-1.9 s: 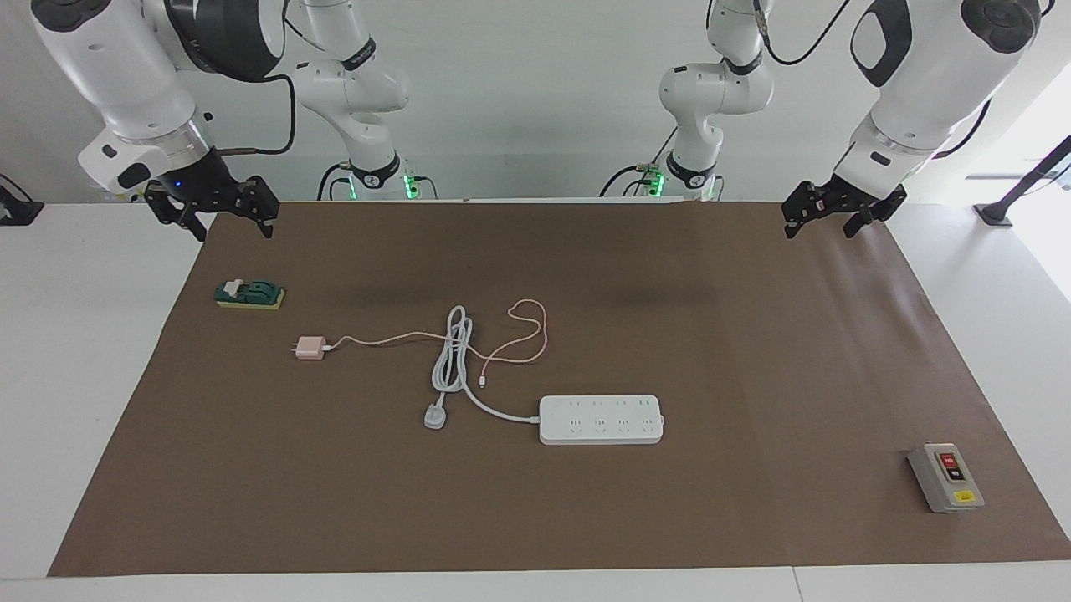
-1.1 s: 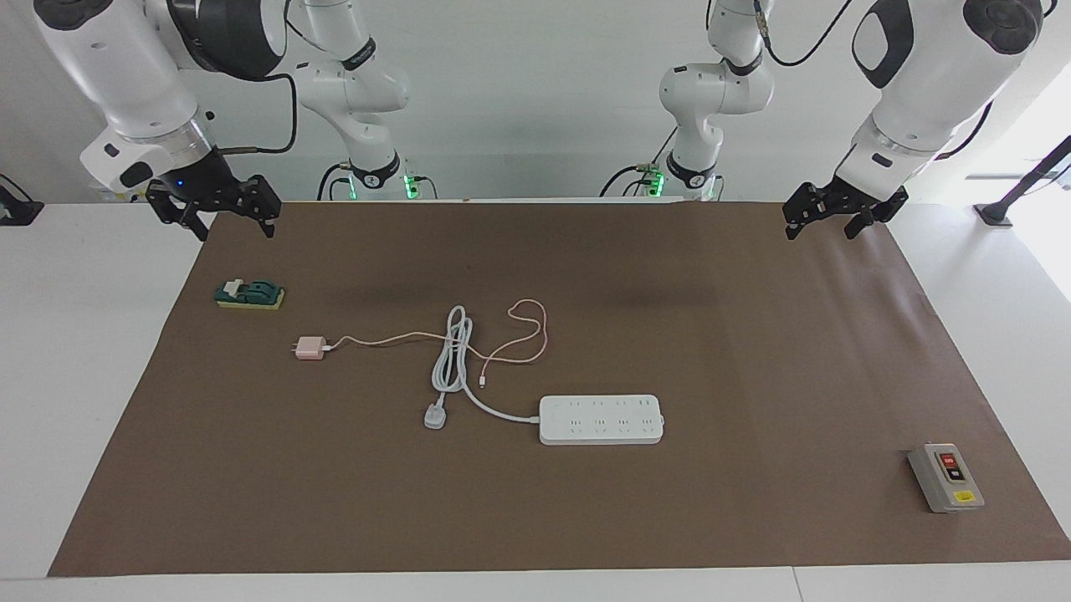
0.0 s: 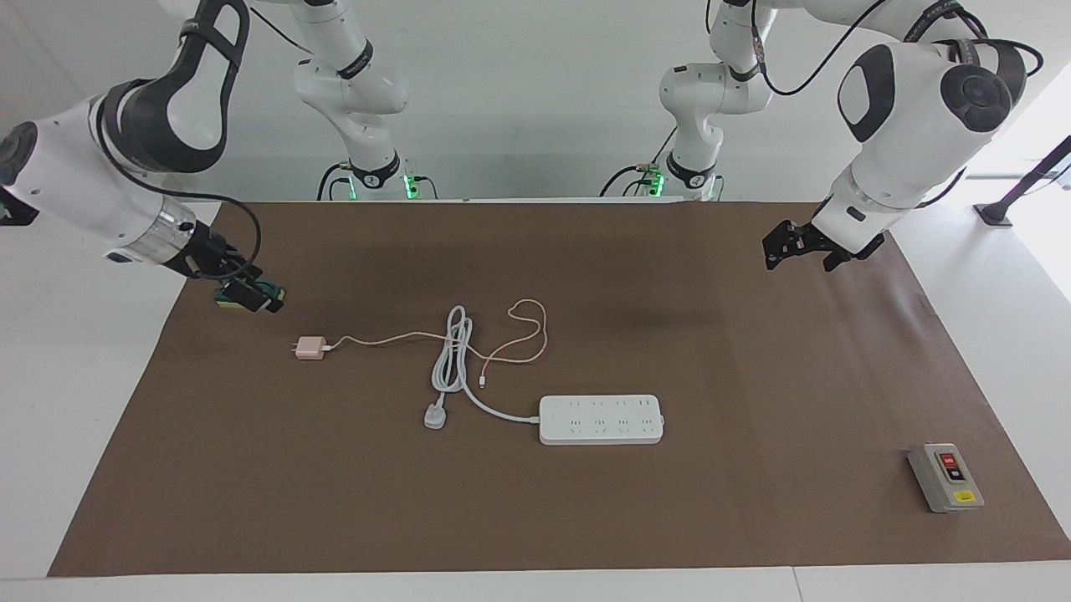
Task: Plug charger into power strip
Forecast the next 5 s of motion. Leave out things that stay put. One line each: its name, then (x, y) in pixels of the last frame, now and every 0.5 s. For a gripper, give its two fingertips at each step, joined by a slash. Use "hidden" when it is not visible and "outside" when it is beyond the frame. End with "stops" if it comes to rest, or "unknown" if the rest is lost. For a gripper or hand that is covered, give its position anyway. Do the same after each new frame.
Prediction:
pink charger with cable: (310, 348) (310, 348) (310, 348) (310, 348) (310, 348) (311, 346) (321, 342) (381, 334) (474, 324) (545, 314) (574, 312)
robot's left gripper: (774, 263)/(827, 264) (706, 266)/(750, 277) (669, 270)/(694, 288) (659, 256)/(660, 279) (661, 262)/(653, 300) (648, 283)/(636, 320) (644, 299)/(635, 326) (628, 298)/(624, 325) (624, 297)/(620, 324) stops
robot's right gripper: (258, 275)/(279, 304) (287, 310)/(289, 349) (299, 327)/(296, 368) (309, 325)/(307, 364) (308, 329)/(306, 365) (312, 337)/(311, 355) (311, 340)/(310, 359) (374, 327)/(376, 348) (473, 325)/(476, 347) (539, 308)/(544, 329) (565, 303)/(570, 324)

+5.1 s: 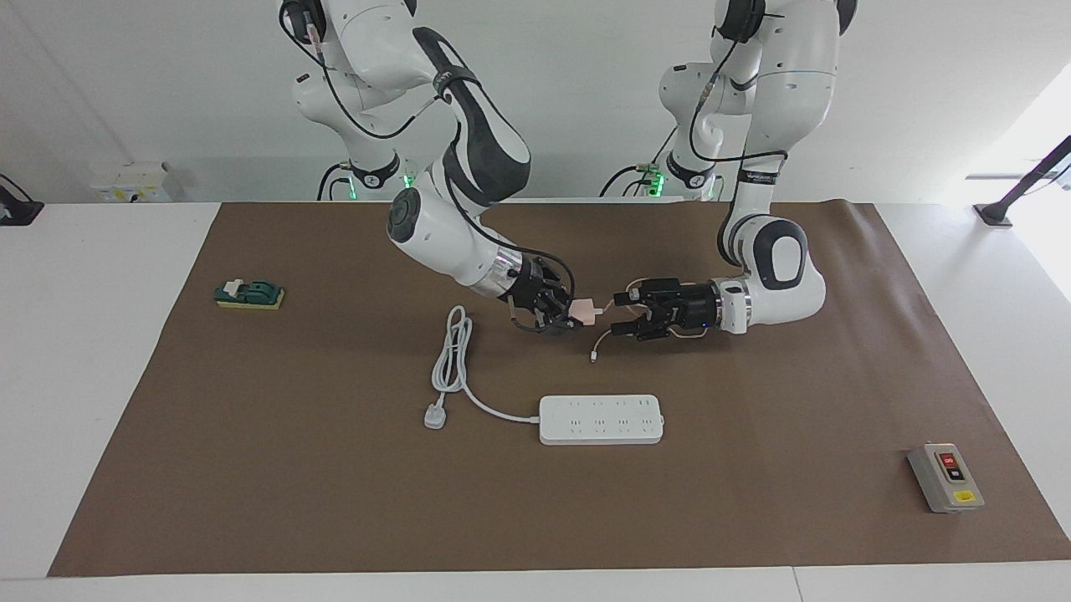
pink charger with cable: (581, 311) (595, 320) (606, 324) stops
robot's left gripper: (619, 302)/(616, 330) (615, 305)/(611, 332) (612, 304)/(609, 332) (611, 304)/(608, 332) (612, 305)/(609, 333) (613, 309)/(610, 337) (613, 312)/(610, 340) (612, 313)/(609, 339) (605, 322)/(605, 332) stops
robot's right gripper: (572, 304)/(577, 325) (585, 314)/(590, 335) (594, 318)/(599, 339) (598, 315)/(603, 336) (597, 315)/(603, 336) (597, 315)/(602, 336) (597, 315)/(602, 336) (597, 315)/(602, 337) (597, 316)/(602, 337) (593, 315)/(598, 343) (577, 316)/(580, 361)

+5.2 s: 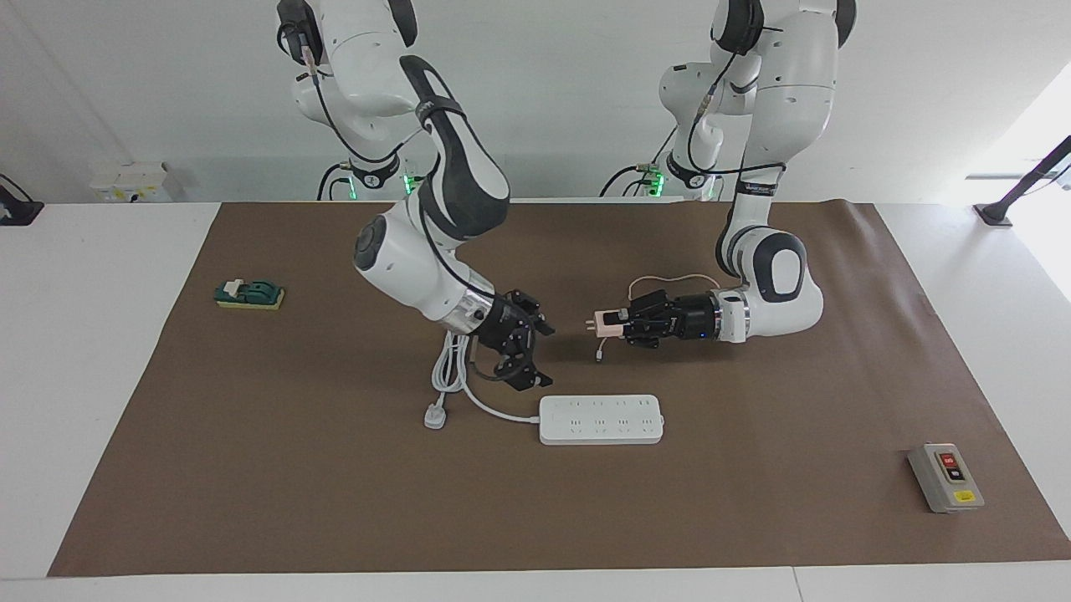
pink charger with cable: (609, 323) (624, 327) (668, 293) (716, 252) (761, 230) (786, 236) (807, 246) (813, 266) (776, 311) (720, 353) (677, 370)
robot's left gripper: (608, 322)/(607, 332) (623, 324)/(622, 335) (655, 296)/(658, 306) (719, 249)/(728, 257) (756, 228)/(770, 231) (786, 237)/(801, 238) (798, 245)/(813, 242) (822, 259)/(834, 250) (788, 317)/(792, 302) (728, 371)/(726, 354) (684, 376)/(680, 360)
robot's right gripper: (550, 334)/(547, 380) (464, 344)/(455, 393) (383, 324)/(385, 370) (328, 318)/(348, 354) (250, 306)/(296, 319) (208, 262)/(268, 260) (203, 211)/(267, 206) stops

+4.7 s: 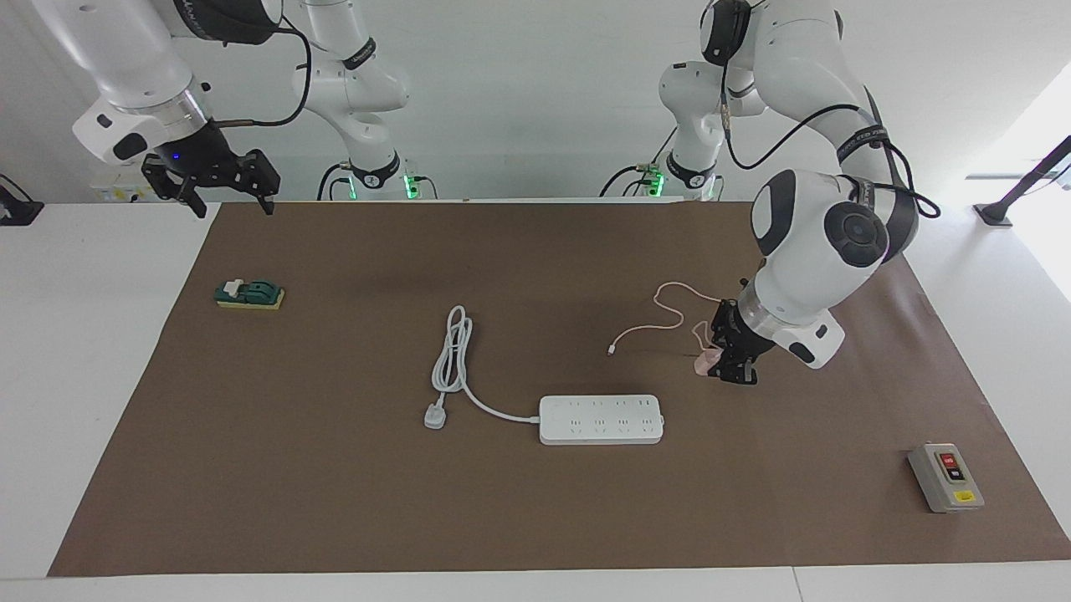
pink charger with cable: (708, 363) (665, 374) (653, 388) (653, 393) stops
robot's left gripper: (717, 372)/(714, 356) (676, 384)/(671, 368) (665, 398)/(660, 382) (663, 404)/(658, 389) (658, 403)/(653, 388) stops

